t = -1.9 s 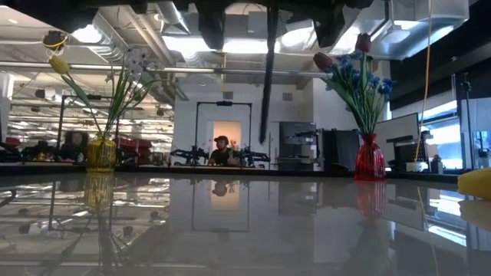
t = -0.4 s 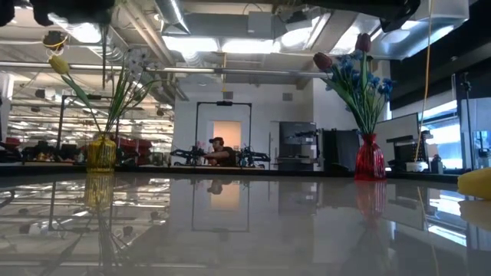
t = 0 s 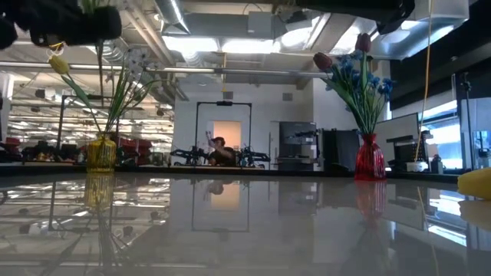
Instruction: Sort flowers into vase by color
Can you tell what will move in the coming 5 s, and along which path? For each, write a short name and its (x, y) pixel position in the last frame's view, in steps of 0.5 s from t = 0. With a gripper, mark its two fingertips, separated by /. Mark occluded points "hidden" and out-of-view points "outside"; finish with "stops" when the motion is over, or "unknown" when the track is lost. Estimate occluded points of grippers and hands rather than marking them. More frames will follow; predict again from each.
white flower bunch: (99, 37) (95, 61) (100, 80) (104, 94) (106, 97) (107, 94) stops
robot's left gripper: (102, 38)/(102, 37) (95, 64)/(96, 64) (101, 76)/(102, 76) (100, 93)/(103, 94) (103, 104)/(113, 105) (97, 105)/(105, 106) (106, 95)/(112, 93) (101, 49)/(101, 40) outside outside outside
robot's right gripper: outside/(299, 0) outside/(297, 4) outside/(278, 25) outside/(278, 25) outside/(278, 23) outside/(278, 23) (282, 13)/(287, 48) (309, 41)/(308, 71) (413, 81)/(400, 109) outside outside

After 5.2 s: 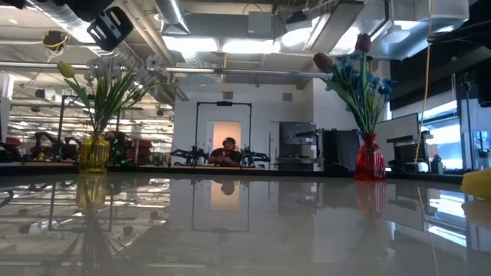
yellow tulip: (478, 184) (434, 151) (390, 117) (346, 87) (297, 72) (299, 74) (287, 33) (289, 51) (301, 76) (309, 86) (268, 75)
robot's right gripper: outside (425, 88)/(425, 88) outside outside outside outside outside outside outside outside outside

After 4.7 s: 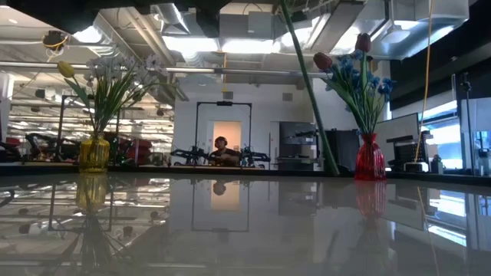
yellow tulip: (310, 88) (240, 66) (169, 43) (129, 40) (108, 50) (102, 61) (100, 67) (103, 81) (105, 89) stops
robot's left gripper: outside outside outside (130, 31)/(130, 31) (111, 30)/(111, 30) (105, 50)/(106, 50) (103, 59)/(104, 59) (108, 78)/(108, 78) (102, 90)/(107, 91) (99, 91)/(111, 92) (104, 91)/(116, 88)

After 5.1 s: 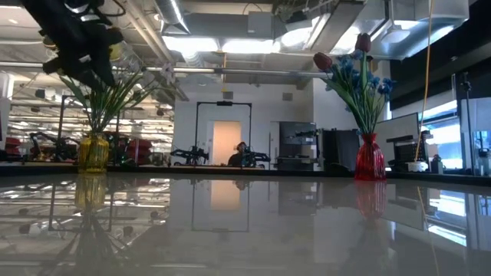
robot's left gripper: (104, 91)/(115, 87) (107, 86)/(112, 74) (132, 57)/(121, 36) (132, 50)/(120, 30) (132, 51)/(119, 31) (133, 52)/(121, 32) (139, 51)/(128, 35) (139, 54)/(128, 39) (142, 40)/(130, 26) (142, 40)/(130, 25) (119, 26)/(102, 12)
robot's right gripper: outside outside outside/(270, 10) (209, 16)/(217, 36) outside outside/(328, 11) outside/(338, 22) (378, 29)/(360, 50) (396, 60)/(378, 77) (397, 58)/(381, 73) (396, 65)/(381, 79)

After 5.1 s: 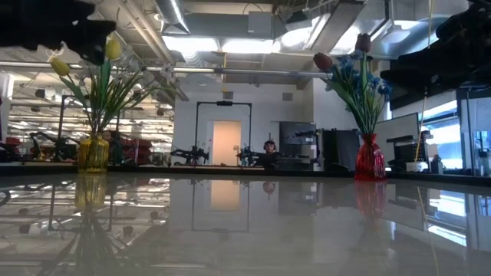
robot's left gripper: (113, 24)/(94, 10) (109, 33)/(89, 18) (112, 48)/(94, 32) (112, 47)/(94, 30) (110, 40)/(92, 24) (114, 38)/(97, 26) stops

